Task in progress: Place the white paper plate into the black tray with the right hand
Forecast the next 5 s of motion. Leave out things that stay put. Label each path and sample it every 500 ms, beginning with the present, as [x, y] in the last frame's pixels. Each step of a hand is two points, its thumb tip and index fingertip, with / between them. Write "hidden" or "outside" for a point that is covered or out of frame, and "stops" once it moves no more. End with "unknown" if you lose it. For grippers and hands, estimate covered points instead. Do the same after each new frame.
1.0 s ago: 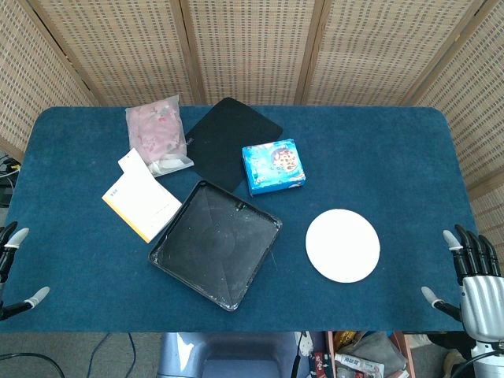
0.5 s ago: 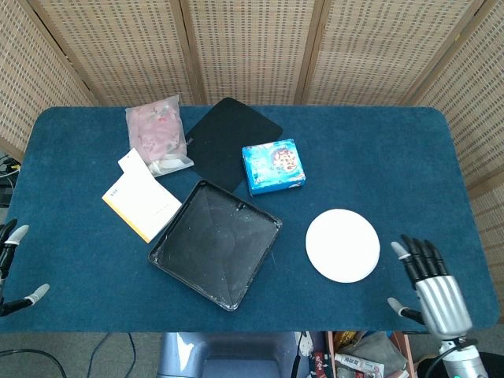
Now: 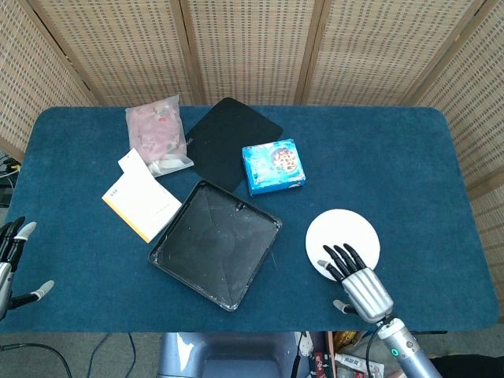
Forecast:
white paper plate: [343, 246] [343, 246] [343, 245] [344, 242] [346, 237] [348, 229] [342, 212] [291, 193] [214, 215] [202, 232] [213, 238]
left robot hand: [53, 282]/[35, 223] [54, 280]/[36, 221] [55, 280]/[38, 221] [55, 280]/[39, 222] [56, 280]/[40, 222] [55, 280]/[39, 222] [55, 279]/[38, 220] [54, 275]/[37, 217] [54, 268]/[38, 211] [55, 268]/[40, 210] [57, 269]/[43, 212]
right robot hand: [335, 302]/[318, 261] [324, 289]/[310, 261] [328, 286]/[317, 258] [334, 277]/[326, 255] [340, 267]/[335, 251] [345, 252]/[343, 243] [347, 230]/[346, 223] [305, 210]/[301, 202] [223, 227]/[215, 222] [208, 243]/[199, 239] [214, 239]/[195, 224]

